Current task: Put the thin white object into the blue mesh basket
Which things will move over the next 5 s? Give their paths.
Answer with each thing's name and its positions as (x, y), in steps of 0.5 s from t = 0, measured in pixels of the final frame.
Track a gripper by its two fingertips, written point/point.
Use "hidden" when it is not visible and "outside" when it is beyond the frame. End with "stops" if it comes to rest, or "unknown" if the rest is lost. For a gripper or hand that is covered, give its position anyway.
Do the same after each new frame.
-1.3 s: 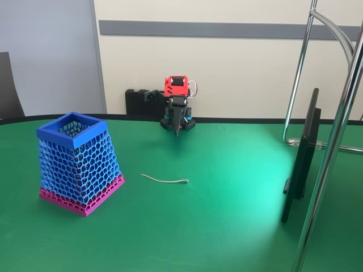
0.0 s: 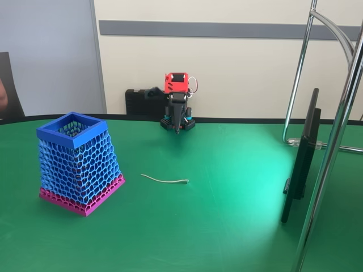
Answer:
thin white zip tie: (165, 181) (165, 181) (165, 181) (165, 181) (165, 181) (165, 181) (165, 181) (165, 181) (166, 176) (155, 159) (117, 109)
black robot gripper: (178, 133)/(178, 132) (179, 130)/(179, 129) (183, 146)/(183, 145) (185, 159)/(185, 158) (184, 169)/(185, 167) (181, 177)/(183, 173) (181, 181)/(183, 177) (183, 182)/(184, 179) (184, 181)/(184, 179) (178, 162)/(178, 160) (142, 112)/(143, 114)

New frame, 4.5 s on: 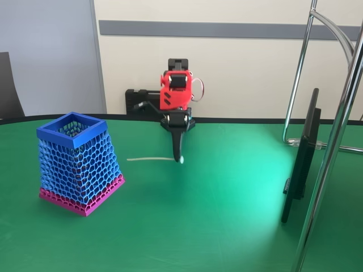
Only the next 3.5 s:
thin white zip tie: (155, 159) (117, 109) (96, 105) (78, 123) hidden hidden hidden hidden
black robot gripper: (178, 162)/(178, 160) (142, 112)/(143, 114) (106, 94)/(112, 101) (78, 79)/(85, 89) (103, 94)/(105, 99) (152, 120)/(152, 121) (172, 132)/(172, 131) (179, 136)/(179, 135)

